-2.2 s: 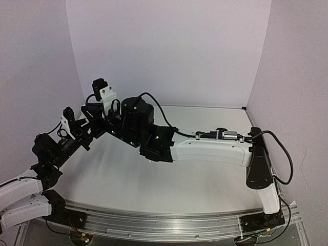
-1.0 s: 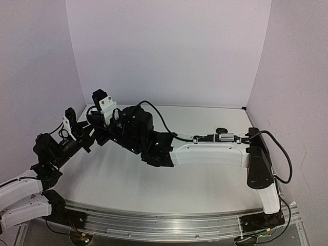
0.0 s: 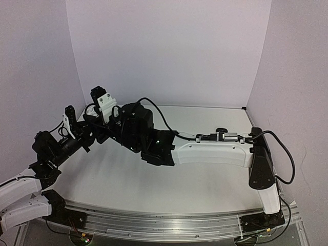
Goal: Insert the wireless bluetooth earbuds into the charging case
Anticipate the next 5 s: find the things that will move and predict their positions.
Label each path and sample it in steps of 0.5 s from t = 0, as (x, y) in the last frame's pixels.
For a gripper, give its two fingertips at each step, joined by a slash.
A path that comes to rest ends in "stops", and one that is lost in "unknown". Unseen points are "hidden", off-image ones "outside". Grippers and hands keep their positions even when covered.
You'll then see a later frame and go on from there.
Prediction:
white squarish charging case: (93, 115) (97, 122) (107, 134) (108, 127) (117, 122) (116, 117) (115, 117) (123, 116) (176, 111) (199, 121) (198, 132)
robot's left gripper: (97, 120)/(101, 122) (101, 124)/(105, 128) (105, 131)/(108, 137) (110, 125)/(112, 131) (121, 127)/(121, 130) (121, 123)/(119, 126) (121, 122)/(119, 125) (121, 118)/(120, 125) (114, 125)/(122, 130) (119, 129)/(128, 135) (121, 131)/(130, 137)
robot's right gripper: (85, 116)/(96, 109) (89, 90)/(106, 83) (108, 102)/(125, 99) (109, 116)/(130, 109) (128, 85)/(143, 78) (118, 113)/(125, 109) (116, 116)/(119, 113) (118, 114)/(119, 113) (181, 99)/(182, 100) (199, 121)/(201, 121) (199, 129)/(200, 130)

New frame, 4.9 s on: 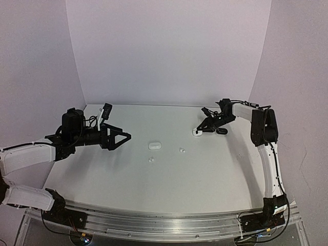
white oblong charging case: (155, 146) (155, 146) (155, 146) (155, 146) (155, 146) (155, 146) (155, 146) (154, 146) (153, 132) (152, 121) (152, 121)
robot's left gripper: (121, 131)/(130, 137) (121, 131)/(130, 137) (121, 131)/(130, 137) (122, 130)/(131, 137) (141, 135)/(145, 147) (151, 143)/(151, 155) (153, 144)/(153, 151) (154, 145)/(154, 151) (152, 115)/(151, 125) stops
robot's right gripper: (199, 129)/(200, 130) (200, 128)/(202, 130) (201, 127)/(205, 129) (202, 122)/(208, 124) (195, 95)/(205, 95) (188, 112)/(200, 110) (188, 109)/(200, 108) (186, 111)/(199, 111) (169, 116)/(180, 115) (156, 122)/(161, 122) (157, 120)/(158, 120)

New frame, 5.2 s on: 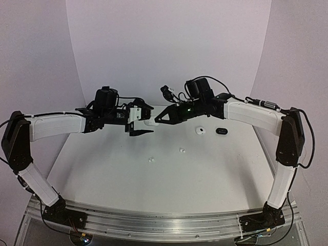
white oblong charging case: (152, 121) (144, 103) (140, 102) (138, 104) (137, 103) (137, 102) (138, 106) (139, 109) (139, 108) (139, 111) (139, 111)
robot's left gripper: (152, 108)/(152, 131) (141, 108)/(138, 121) (138, 105)/(135, 114) (137, 104)/(135, 109) (138, 104)/(135, 111) (137, 104)/(136, 108) (139, 109)/(138, 113) (139, 110)/(138, 114) (139, 109)/(138, 114) (139, 115)/(137, 121) (139, 115)/(138, 119)
robot's right gripper: (156, 120)/(158, 120) (154, 100)/(154, 99) (145, 102)/(145, 99) (144, 106)/(145, 104) (144, 104)/(145, 102) (144, 104)/(145, 102) (143, 104)/(147, 97) (141, 106)/(147, 95) (140, 108)/(147, 98) (140, 104)/(148, 94) (140, 104)/(149, 95)

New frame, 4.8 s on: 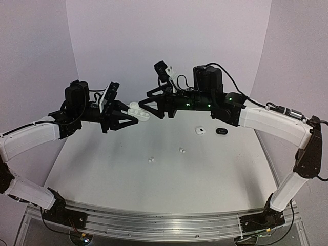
white earbud: (182, 150) (182, 150) (182, 150) (182, 150) (182, 150) (182, 150) (182, 151) (181, 152) (179, 153) (177, 155) (175, 155)
robot's left gripper: (139, 115)/(137, 120) (140, 114)/(139, 118) (136, 120)/(136, 123) (132, 117)/(133, 120) stops
robot's right gripper: (140, 104)/(148, 95) (137, 99)/(146, 90) (174, 88)/(185, 91) (181, 134)/(191, 132) (184, 141)/(190, 138) (184, 149)/(190, 146) (182, 150)/(186, 148) (181, 151)/(184, 149) (179, 153)/(183, 151) (176, 159)/(178, 158) (177, 158)/(178, 158)

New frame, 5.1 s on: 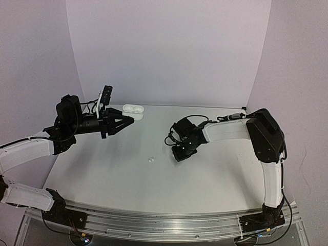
white oblong charging case: (133, 113) (133, 113) (133, 115) (133, 117) (137, 117) (140, 118) (142, 118) (143, 120) stops
white earbud: (175, 155) (176, 156) (176, 148) (172, 130) (162, 114) (150, 110) (146, 116) (148, 120) (147, 120) (146, 121) (145, 122)
robot's left gripper: (132, 117)/(133, 120) (132, 117)/(133, 120) (131, 119)/(132, 122) (130, 121)/(131, 124) (135, 120)/(137, 125) (138, 120)/(141, 125) (139, 119)/(142, 125) (140, 121)/(142, 127) (140, 122)/(142, 127) stops
robot's right gripper: (177, 158)/(178, 158) (179, 158)/(179, 158) (181, 152)/(181, 152) (177, 130)/(178, 130) (164, 112)/(164, 112) (151, 110)/(151, 110) (149, 119)/(150, 119) (151, 121)/(152, 121) (151, 122)/(151, 122) (150, 124)/(150, 124) (149, 125)/(150, 124)

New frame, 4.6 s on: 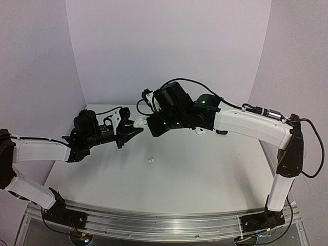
white oblong charging case: (142, 121) (142, 122) (141, 122) (141, 122) (141, 116) (141, 110) (132, 104) (124, 103) (117, 104) stops
white earbud: (146, 121) (144, 122) (144, 122) (144, 122) (144, 116) (144, 110) (135, 103) (127, 103) (120, 103) stops
robot's left gripper: (139, 124)/(142, 129) (139, 124)/(142, 129) (139, 125)/(141, 130) (139, 125)/(141, 129) (139, 125)/(141, 129) (139, 114)/(141, 118) (130, 108)/(133, 111) (115, 102)/(118, 104) (114, 109)/(118, 111) stops
robot's right gripper: (150, 124)/(150, 124) (148, 125)/(151, 124) (147, 126)/(151, 124) (148, 125)/(152, 123) (147, 124)/(153, 121) (147, 125)/(153, 122) (144, 122)/(153, 117) (148, 139)/(157, 137) (151, 154)/(156, 153) (151, 159)/(156, 159) (152, 161)/(155, 161)

